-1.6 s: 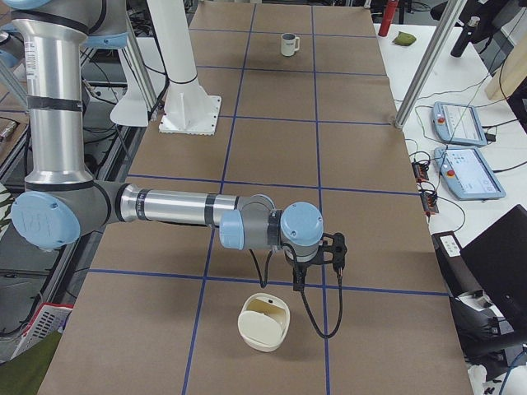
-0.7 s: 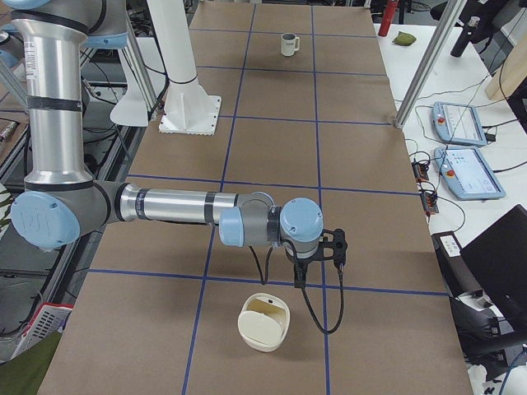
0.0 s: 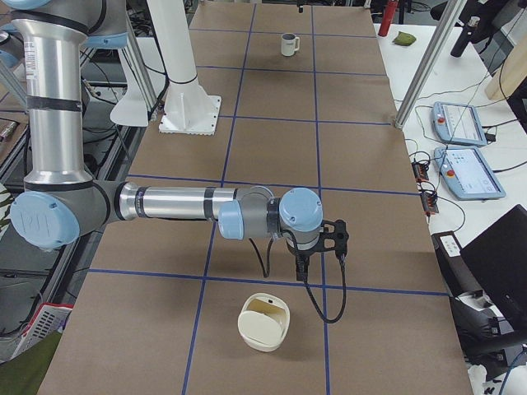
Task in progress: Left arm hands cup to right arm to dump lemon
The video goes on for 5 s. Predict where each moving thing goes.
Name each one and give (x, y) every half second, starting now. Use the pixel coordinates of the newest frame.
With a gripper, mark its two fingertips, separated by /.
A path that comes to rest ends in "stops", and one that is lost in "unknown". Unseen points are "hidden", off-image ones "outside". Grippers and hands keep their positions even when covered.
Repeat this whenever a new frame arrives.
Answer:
white mug: (289, 44) (289, 44) (289, 44) (289, 44) (293, 44) (297, 44) (314, 40) (326, 49) (334, 64) (333, 74) (331, 82)
robot's left gripper: (299, 15)/(300, 20) (295, 28)/(297, 34) (290, 36)/(291, 44) (288, 40)/(289, 47) (288, 46)/(288, 47) (293, 46)/(293, 46) (311, 39)/(311, 39) (324, 41)/(324, 42) (329, 62)/(330, 62) (329, 74)/(329, 75) (325, 79)/(325, 79)
robot's right gripper: (303, 242)/(303, 273) (303, 243)/(302, 274) (303, 243)/(302, 273) (302, 243)/(302, 273) (303, 241)/(302, 272) (308, 228)/(310, 259) (327, 185)/(329, 213) (329, 144)/(336, 166) (324, 116)/(335, 133) (314, 96)/(327, 111) (299, 93)/(312, 105)

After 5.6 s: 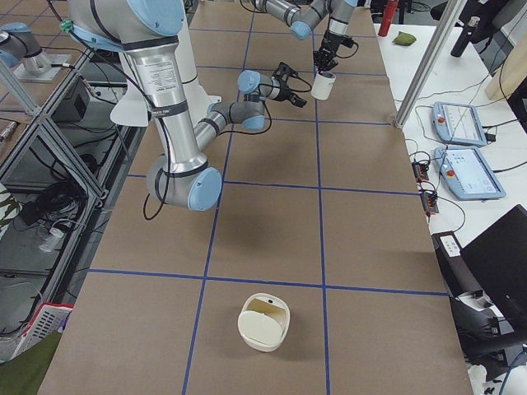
white mug: (323, 86) (317, 90) (311, 95) (308, 97) (306, 97) (303, 96) (302, 96) (301, 96) (301, 99) (302, 105) (304, 111)
robot's left gripper: (317, 83)/(318, 83) (308, 90)/(308, 91) (305, 92)/(306, 92) (302, 93)/(302, 94) (300, 93)/(301, 94) (298, 92)/(299, 93) (297, 92)/(298, 92) (296, 92)/(297, 93) (295, 91)/(298, 93) (294, 82)/(305, 90) (310, 69)/(324, 75)
robot's right gripper: (293, 93)/(306, 103) (293, 94)/(306, 104) (293, 95)/(306, 106) (293, 96)/(306, 106) (294, 97)/(307, 107) (294, 97)/(307, 107) (294, 97)/(307, 107) (294, 97)/(307, 107) (295, 96)/(307, 106) (296, 97)/(307, 107) (299, 111)/(309, 121)

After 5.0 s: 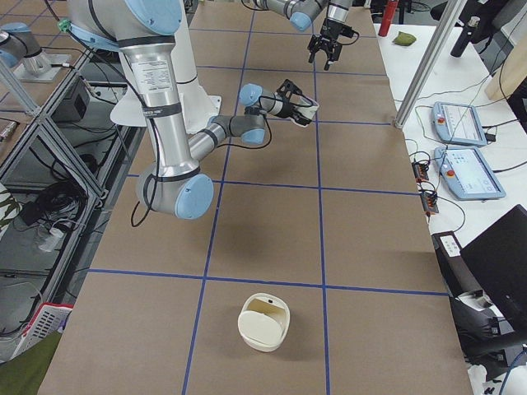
white mug: (304, 112) (326, 146) (342, 180) (322, 225) (301, 245) (279, 255) (274, 259) (274, 262) stops
yellow lemon: hidden hidden hidden (313, 237) (298, 243) (277, 251) (271, 257) (269, 260) hidden hidden hidden
robot's left gripper: (311, 68)/(325, 74) (323, 56)/(339, 60) (321, 50)/(333, 54) stops
robot's right gripper: (300, 113)/(311, 123) (323, 147)/(331, 159) (333, 179)/(342, 198) (314, 225)/(322, 250) (285, 235)/(290, 262) (272, 239)/(273, 267) (271, 243)/(266, 269) (271, 244)/(265, 268) (274, 251)/(266, 272) (281, 252)/(270, 269) (286, 251)/(274, 264)

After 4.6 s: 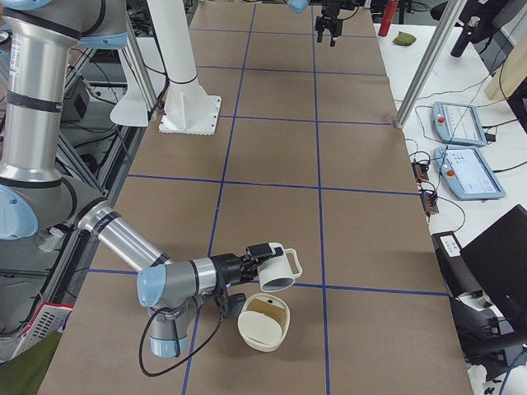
white mug: (277, 267) (275, 265) (274, 263) (272, 264) (270, 268) (272, 269) (276, 267) (279, 266) (282, 263) (284, 258) (283, 257)
robot's right gripper: (283, 252)/(271, 267) (287, 251)/(274, 263) (284, 250)/(271, 258) (280, 253)/(269, 260) (279, 259)/(268, 262) (282, 261)/(270, 260) (287, 259)/(274, 257) (289, 259)/(275, 255) (293, 256)/(279, 251) (295, 248)/(282, 249) (293, 243)/(283, 253)

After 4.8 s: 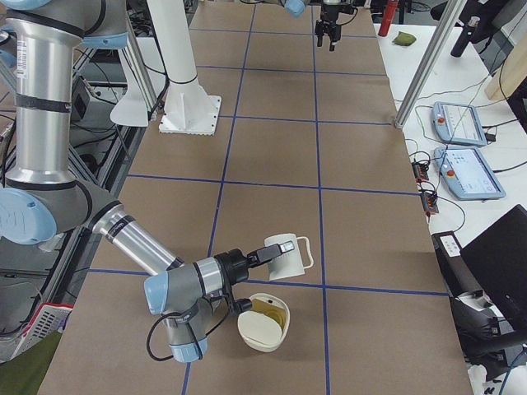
white mug: (285, 256) (282, 258) (278, 260) (293, 247) (313, 232) (332, 216) (349, 200) (353, 177) (345, 147) (332, 125) (319, 111)
robot's left gripper: (320, 53)/(331, 56) (320, 53)/(331, 56) (319, 54)/(330, 58) (319, 55)/(330, 58) (320, 55)/(330, 59) (319, 57)/(329, 62) (318, 59)/(327, 64) (317, 60)/(326, 64) (312, 65)/(321, 70) (309, 68)/(318, 73) (308, 69)/(317, 73)
robot's right gripper: (294, 245)/(283, 251) (289, 241)/(282, 256) (277, 239)/(275, 262) (277, 242)/(279, 269) (298, 225)/(302, 254) (322, 207)/(329, 234) (340, 198)/(354, 218) (348, 182)/(362, 194) (339, 150)/(352, 158) (327, 127)/(337, 134) (313, 111)/(321, 117)

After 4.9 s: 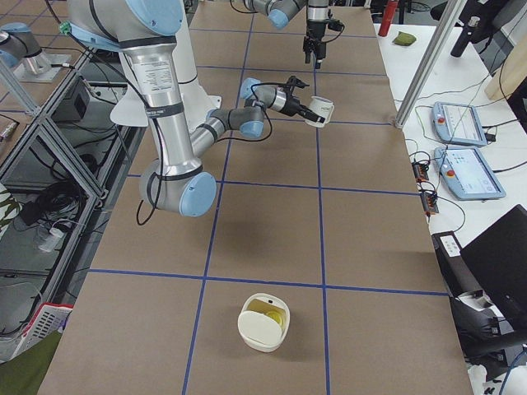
white mug: (319, 112) (316, 107) (312, 103) (309, 100) stops
robot's left gripper: (308, 69)/(317, 73) (307, 70)/(316, 73) (306, 77)/(314, 80) (302, 83)/(310, 86) (298, 88)/(305, 91) (300, 92)/(307, 95) (302, 95)/(306, 97) stops
robot's right gripper: (315, 114)/(324, 120) (308, 106)/(316, 110) stops

